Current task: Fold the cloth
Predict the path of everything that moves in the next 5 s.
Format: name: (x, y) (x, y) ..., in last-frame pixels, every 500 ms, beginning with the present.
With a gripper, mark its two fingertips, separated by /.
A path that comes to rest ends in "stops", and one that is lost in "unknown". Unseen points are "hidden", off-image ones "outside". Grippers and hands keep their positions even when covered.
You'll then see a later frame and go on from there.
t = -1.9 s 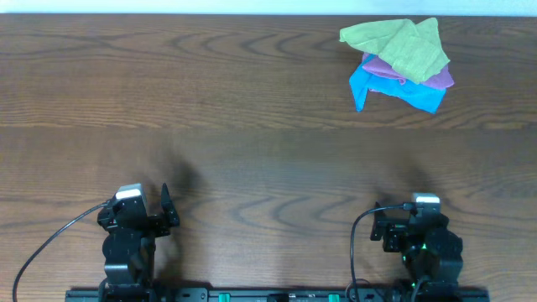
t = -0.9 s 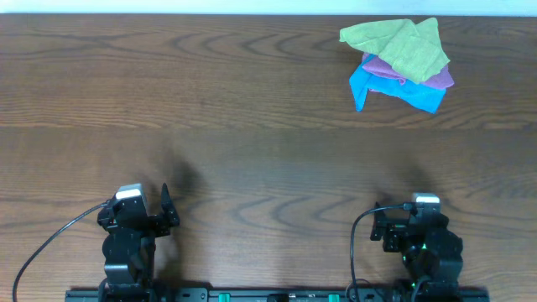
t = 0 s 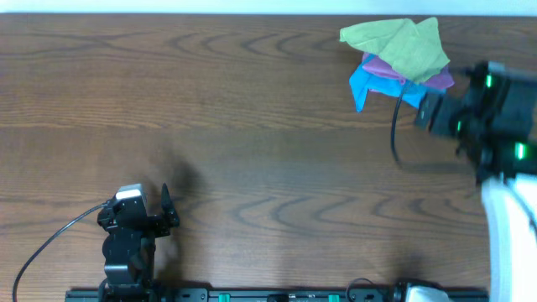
light green cloth: (415, 50) (415, 50) (415, 50) (414, 50) (413, 54) (376, 97) (287, 157) (241, 164) (250, 149) (258, 133) (258, 133)
robot's right gripper: (421, 103)/(468, 115) (419, 48)/(460, 57) (410, 44)/(447, 51) (420, 51)/(426, 52) (438, 29)/(438, 29) (389, 71)/(389, 71) (270, 129)/(270, 129) (230, 129)/(230, 129) (270, 76)/(306, 56) (257, 140)/(283, 124) (251, 170)/(275, 156)

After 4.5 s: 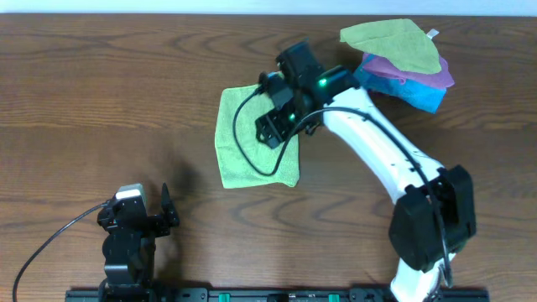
light green cloth: (258, 133) (258, 133) (258, 133) (258, 132) (257, 130) (255, 130) (255, 129) (255, 127) (256, 124) (261, 121) (270, 117)
robot's right gripper: (257, 140)/(283, 124) (251, 170)/(275, 156) (244, 183)/(266, 167) (245, 179)/(265, 166) (247, 176)/(264, 163) (257, 166)/(257, 166) (246, 178)/(263, 165) (249, 173)/(261, 161) (259, 163)/(262, 160) (271, 144)/(274, 142) (287, 140)/(295, 136)

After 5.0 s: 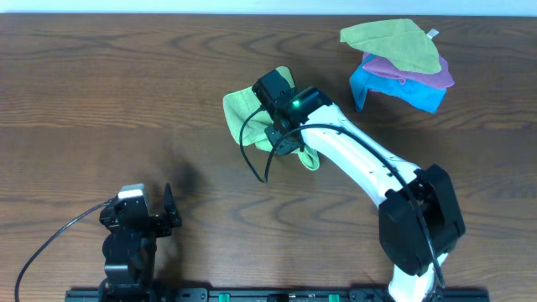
light green cloth: (270, 117) (279, 124) (287, 130) (294, 134) (294, 134) (294, 135) (294, 136) (321, 140) stops
robot's left gripper: (124, 191)/(167, 186) (130, 190)/(172, 186) (138, 193)/(178, 188) (140, 191)/(180, 187) (140, 191)/(180, 187) (140, 185)/(180, 182) (156, 188)/(192, 183) (182, 173)/(212, 168) (226, 179)/(247, 170) (258, 185)/(278, 174) (279, 191)/(298, 176)
robot's right gripper: (287, 140)/(294, 137) (317, 134)/(323, 132) (333, 133)/(358, 130) (316, 166)/(336, 156) (317, 169)/(332, 162) (324, 164)/(324, 164) (344, 131)/(344, 131) (397, 137)/(397, 137) (395, 138)/(395, 138) (390, 138)/(390, 138) (389, 137)/(389, 137)

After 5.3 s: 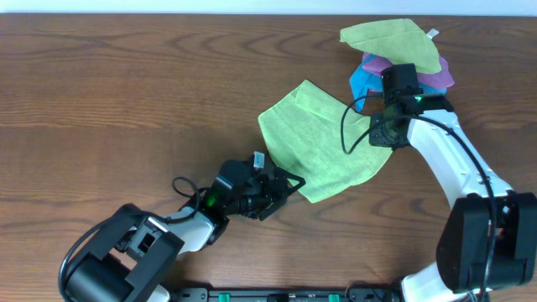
light green cloth: (325, 141) (325, 141) (325, 141) (325, 142) (325, 142) (325, 142) (324, 138) (313, 115) (278, 69) (273, 54) (270, 57)
robot's left gripper: (286, 198)/(304, 182) (290, 202)/(308, 184) (301, 193)/(320, 174) (311, 197)/(330, 178) (313, 203)/(332, 184) (314, 200)/(335, 181) (325, 193)/(337, 182) (291, 115)/(291, 115) (249, 32)/(249, 32) (238, 16)/(239, 15) (227, 13)/(227, 12)
robot's right gripper: (389, 137)/(389, 137) (388, 137)/(388, 137) (386, 137)/(386, 137) (386, 136)/(386, 136) (386, 136)/(386, 136) (384, 136)/(384, 136) (384, 137)/(384, 137) (369, 134)/(369, 134) (328, 74)/(328, 74) (338, 29)/(338, 29) (340, 19)/(340, 19)

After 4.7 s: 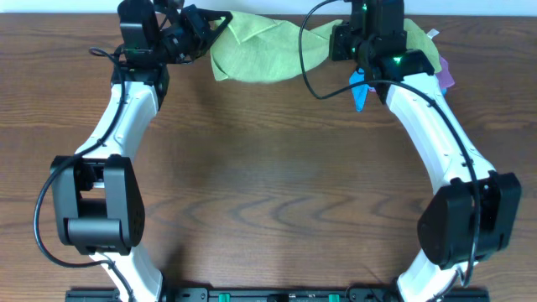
light green cloth: (270, 48) (269, 66) (268, 87) (268, 114) (267, 141) (262, 129) (262, 118) (261, 116) (261, 114) stops
robot's left gripper: (230, 15)/(230, 15) (228, 19)/(228, 19) (218, 88)/(218, 87) (220, 136)/(220, 135) (225, 182)/(225, 182) (223, 160)/(224, 159) (215, 123)/(215, 122) (207, 109)/(207, 109) (201, 105)/(201, 105) (191, 103)/(202, 94) (198, 74)/(198, 74)
robot's right gripper: (338, 28)/(338, 28) (341, 36)/(341, 36) (335, 91)/(335, 91) (334, 131)/(334, 131) (333, 168)/(333, 168) (320, 126)/(320, 126) (314, 105)/(314, 105) (313, 86)/(313, 86) (311, 86)/(311, 86) (302, 92)/(322, 85) (314, 78)/(343, 77)

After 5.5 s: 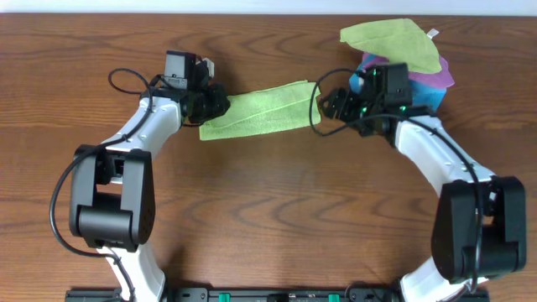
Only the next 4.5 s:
light green cloth: (260, 112) (260, 112) (260, 112) (260, 112) (259, 113) (258, 113) (250, 110) (237, 114) (233, 116) (232, 118)
robot's left gripper: (228, 103)/(228, 103) (215, 106)/(216, 105) (214, 112)/(214, 112) (214, 114)/(215, 114) (214, 115)/(214, 115) (215, 116)/(215, 116) (215, 115)/(216, 115) (215, 113)/(216, 113) (202, 102)/(202, 102) (191, 85)/(192, 85)
robot's right gripper: (320, 103)/(344, 115) (311, 112)/(330, 128) (299, 115)/(318, 130) (291, 107)/(309, 121) (293, 101)/(300, 105) (300, 105)/(300, 105) (279, 101)/(279, 101) (244, 106)/(244, 106) (237, 115)/(237, 115) (235, 120)/(235, 120)

